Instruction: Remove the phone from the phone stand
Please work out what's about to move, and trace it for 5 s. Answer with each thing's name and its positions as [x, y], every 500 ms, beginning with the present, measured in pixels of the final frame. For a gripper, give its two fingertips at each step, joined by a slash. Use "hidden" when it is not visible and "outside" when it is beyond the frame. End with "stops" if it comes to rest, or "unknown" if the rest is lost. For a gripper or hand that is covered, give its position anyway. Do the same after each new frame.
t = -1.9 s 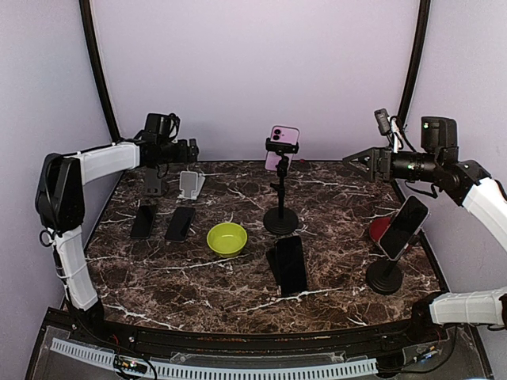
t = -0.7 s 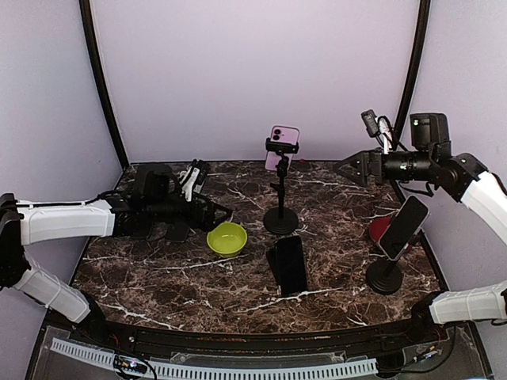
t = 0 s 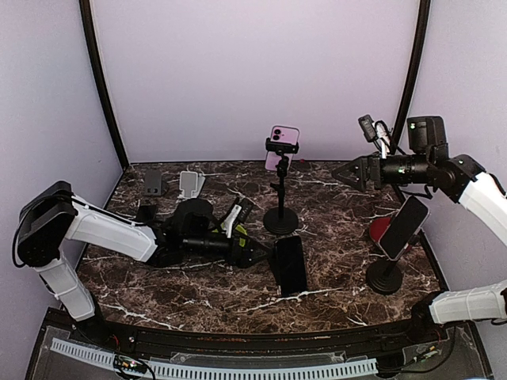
black phone: [292, 265] [292, 265] [292, 265] [292, 265] [283, 255] [272, 240] [261, 226] [249, 211] [246, 213] [242, 216] [239, 219]
lime green bowl: [227, 239] [227, 239] [227, 239] [227, 239] [227, 239] [227, 239] [227, 239] [227, 239] [227, 244] [228, 249] [229, 254]
robot's left gripper: [259, 245]/[272, 254] [277, 248]/[289, 254] [279, 252]/[290, 257] [284, 252]/[291, 255] [287, 251]/[291, 252] [289, 250]/[291, 251] [290, 239]/[291, 239] [244, 197]/[245, 197] [203, 172]/[204, 172] [209, 177]/[209, 178] [216, 187]/[217, 188]

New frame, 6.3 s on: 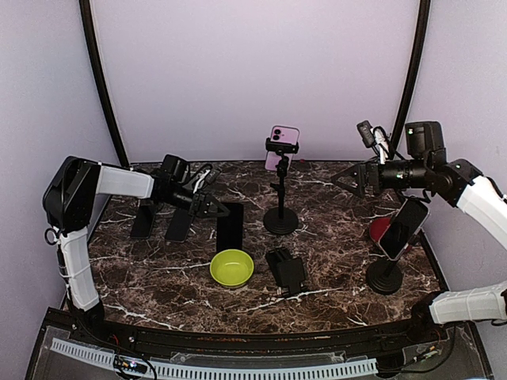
black phone: [230, 227] [225, 220] [223, 217] [221, 218] [220, 220] [218, 224] stops
robot's left gripper: [228, 213]/[228, 213] [221, 204]/[221, 204] [220, 204]/[221, 204] [220, 206]/[220, 205] [218, 211]/[220, 210] [214, 213]/[219, 213] [214, 212]/[227, 212] [208, 204]/[226, 206] [188, 178]/[212, 181] [187, 190]/[212, 194] [207, 207]/[233, 216]
robot's right gripper: [332, 180]/[349, 173] [333, 180]/[349, 172] [333, 179]/[349, 172] [332, 179]/[348, 171] [333, 180]/[349, 172] [333, 180]/[349, 172] [334, 179]/[350, 172] [335, 180]/[351, 172] [333, 180]/[350, 173] [329, 168]/[347, 165] [319, 168]/[340, 166]

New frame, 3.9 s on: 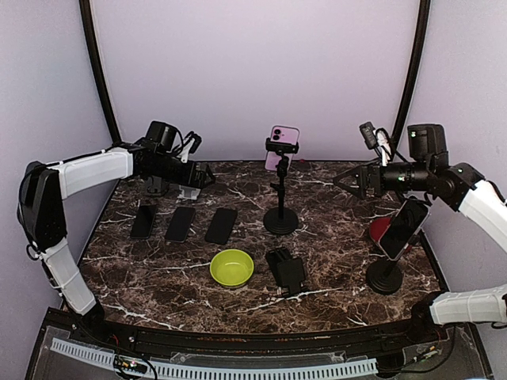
black phone: [221, 226] [221, 226] [221, 226] [221, 226] [221, 226] [222, 227] [224, 229] [226, 232] [227, 236] stops
robot's left gripper: [191, 178]/[214, 181] [184, 189]/[209, 192] [205, 204]/[231, 213] [205, 219]/[232, 229] [205, 222]/[232, 230] [208, 221]/[235, 228] [214, 222]/[234, 228] [223, 226]/[234, 240] [228, 226]/[227, 246] [227, 207]/[227, 233] [200, 174]/[220, 198]
robot's right gripper: [334, 181]/[351, 173] [330, 169]/[348, 165] [320, 168]/[341, 166] [315, 168]/[337, 167] [315, 170]/[337, 168] [316, 170]/[339, 167] [320, 171]/[342, 166] [324, 175]/[346, 168] stops

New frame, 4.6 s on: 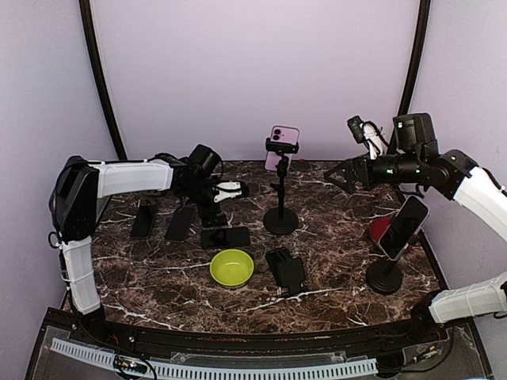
robot's left gripper: [222, 197]/[226, 224] [193, 182]/[217, 201] [202, 230]/[206, 231] [207, 259]/[207, 259] [211, 248]/[211, 248] [209, 226]/[209, 226] [212, 217]/[214, 218] [246, 229]/[246, 229] [264, 234]/[264, 234] [264, 231]/[264, 231] [247, 238]/[247, 238]
robot's right gripper: [325, 176]/[347, 168] [327, 176]/[348, 167] [330, 182]/[350, 172] [330, 185]/[351, 174] [332, 185]/[353, 173] [331, 187]/[353, 175] [332, 188]/[354, 176] [338, 183]/[360, 172] [341, 185]/[363, 174] stops

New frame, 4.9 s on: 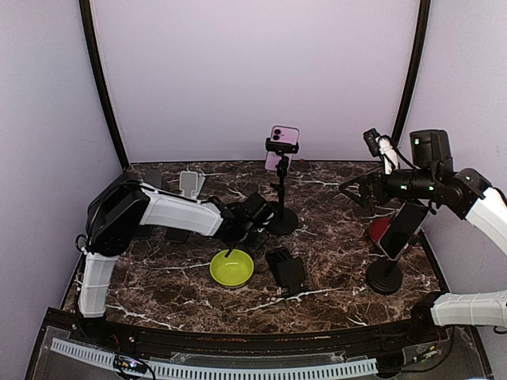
black phone: [228, 234] [231, 227] [232, 224] [232, 224] [232, 224] [232, 224] [232, 225] [229, 228] [225, 230] stops
lime green bowl: [231, 268] [221, 275] [218, 278] stops
robot's left gripper: [254, 234]/[254, 234] [232, 238]/[238, 242] [214, 205]/[246, 207] [211, 212]/[241, 202] [213, 226]/[241, 214] [219, 231]/[245, 220] [221, 229]/[243, 221] [216, 231]/[239, 230] [214, 231]/[237, 235] [213, 229]/[235, 233] [212, 226]/[234, 228]

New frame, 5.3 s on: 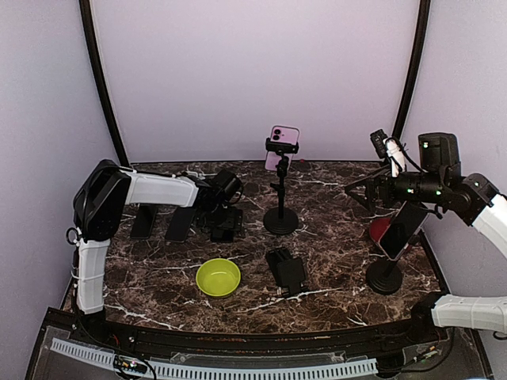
black folding phone stand: [287, 272] [287, 272] [287, 272] [287, 272] [287, 272] [289, 272] [287, 261] [267, 227] [235, 205] [236, 185] [238, 183]
robot's left gripper: [209, 224]/[236, 226] [207, 206]/[237, 207] [230, 218]/[255, 228] [265, 255]/[281, 264] [276, 266]/[289, 270] [283, 271]/[286, 272] [286, 266]/[287, 266] [259, 225]/[260, 225] [229, 202]/[230, 202] [231, 182]/[232, 182] [234, 179]/[235, 179]

